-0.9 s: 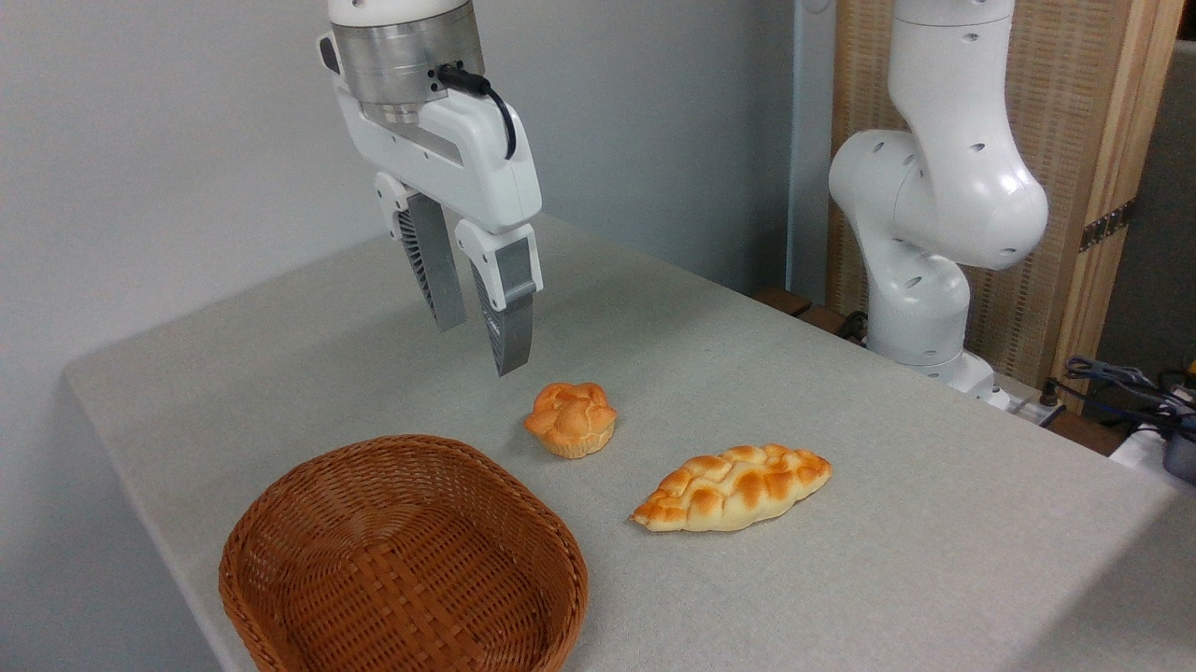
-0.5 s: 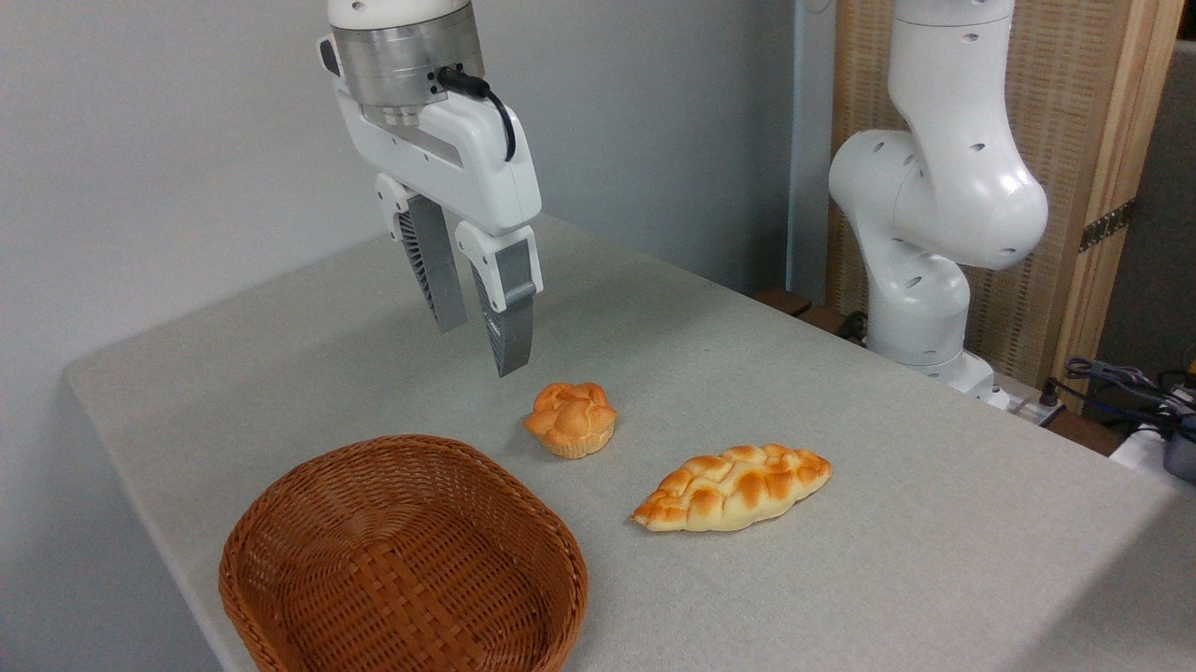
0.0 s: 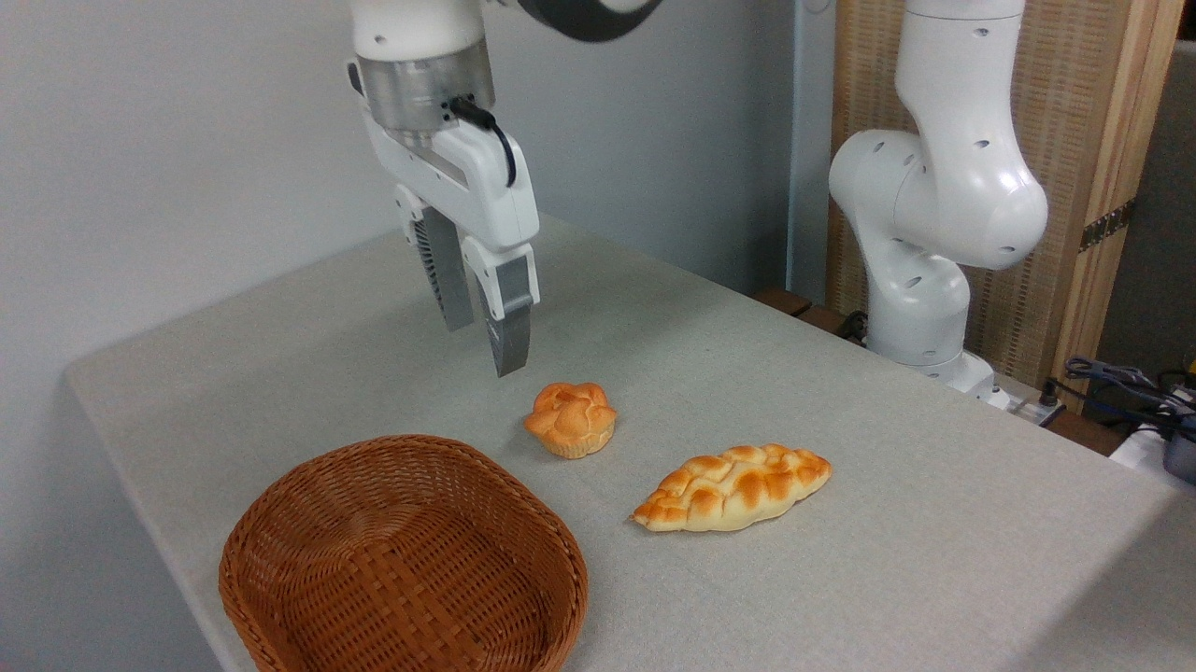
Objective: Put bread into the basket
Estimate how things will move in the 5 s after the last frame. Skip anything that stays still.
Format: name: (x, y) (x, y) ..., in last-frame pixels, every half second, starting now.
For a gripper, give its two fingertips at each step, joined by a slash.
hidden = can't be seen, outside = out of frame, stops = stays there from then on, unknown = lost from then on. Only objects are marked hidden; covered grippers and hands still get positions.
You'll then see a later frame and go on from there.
round bread bun: (572, 418) (572, 418) (571, 416) (568, 407) (571, 406) (560, 399) (444, 387) (399, 435) (372, 497) (342, 553) (361, 560)
robot gripper: (460, 325)/(510, 370) (513, 368)/(552, 408) (543, 393)/(578, 432) (550, 404)/(581, 440) (557, 405)/(583, 435) (549, 403)/(565, 425) (426, 385)/(449, 413) (381, 431)/(406, 463) (359, 479)/(387, 517) (349, 469)/(398, 528) (364, 418)/(415, 483)

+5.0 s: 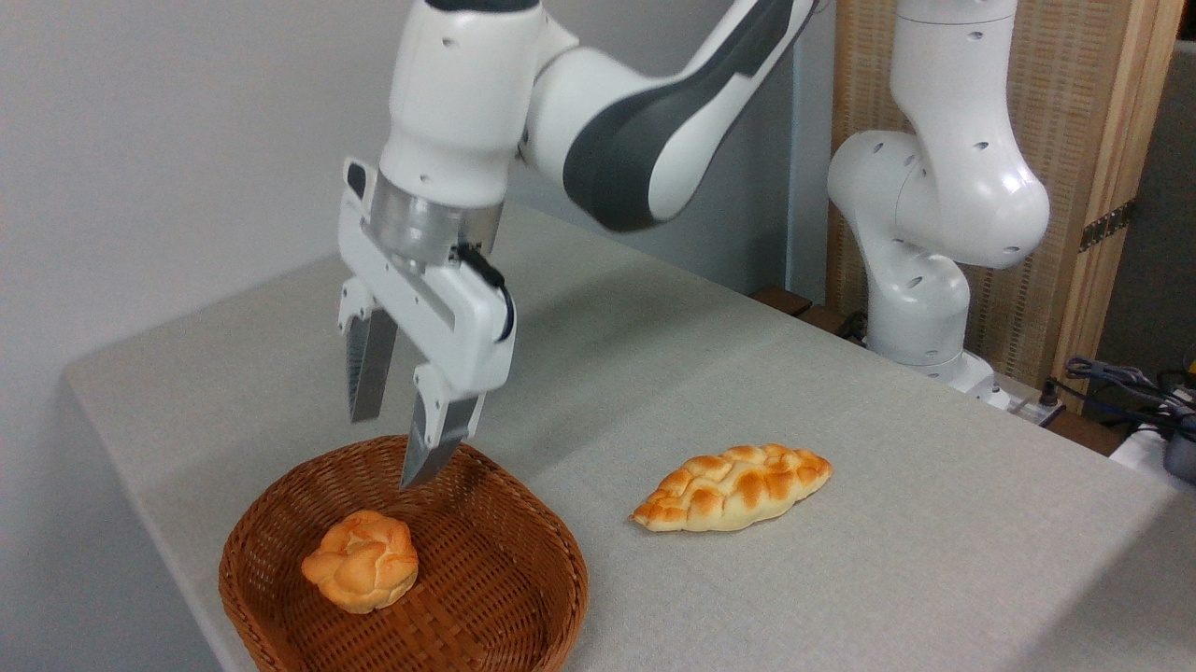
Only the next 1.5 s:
robot gripper: (364, 418)/(415, 483) (417, 343)/(468, 389) (417, 317)/(472, 359) (424, 318)/(489, 363)

